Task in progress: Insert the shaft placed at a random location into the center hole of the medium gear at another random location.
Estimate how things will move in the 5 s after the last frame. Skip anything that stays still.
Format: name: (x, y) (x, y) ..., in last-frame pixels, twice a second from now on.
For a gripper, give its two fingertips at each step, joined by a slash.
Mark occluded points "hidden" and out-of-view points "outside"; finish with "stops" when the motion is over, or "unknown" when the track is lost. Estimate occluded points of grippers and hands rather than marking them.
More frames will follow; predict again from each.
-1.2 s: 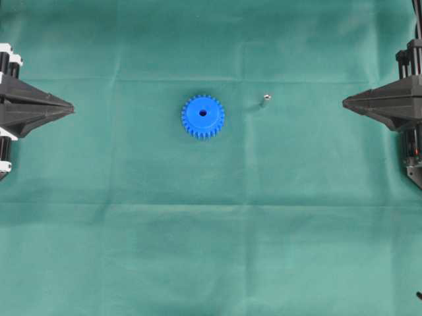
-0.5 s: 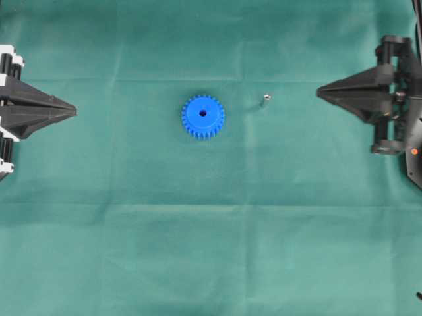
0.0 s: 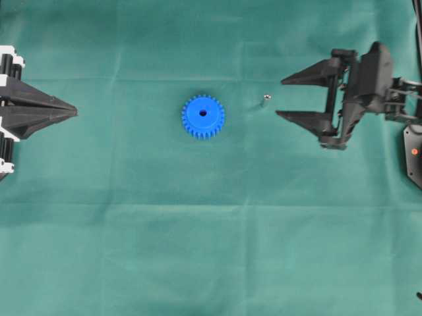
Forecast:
small metal shaft: (266, 101) (266, 101) (266, 100) (265, 98) (267, 92) (271, 86) (261, 90) (230, 100) (200, 106) stops
right gripper: (281, 82)/(276, 113) (268, 85)/(262, 113) (266, 84)/(260, 105) (264, 86)/(259, 98) (264, 84)/(262, 91) (268, 77)/(266, 85) (257, 81)/(255, 89) (226, 92)/(224, 101) (194, 98)/(192, 107) (194, 97)/(192, 106) (194, 95)/(193, 104)

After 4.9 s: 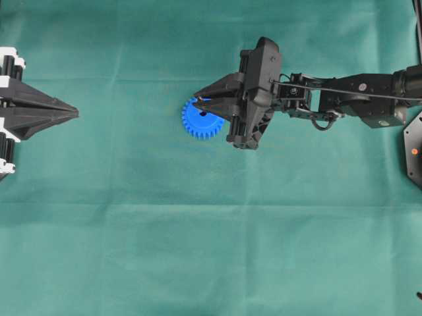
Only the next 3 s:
small metal shaft: (200, 103) (201, 103) (201, 106) (202, 110) (203, 112) stops
right gripper: (194, 95)/(193, 104) (195, 95)/(194, 104) (196, 99)/(194, 107) (197, 103)/(196, 111) (198, 105)/(196, 113) (198, 105)/(197, 114) (199, 92)/(192, 121)

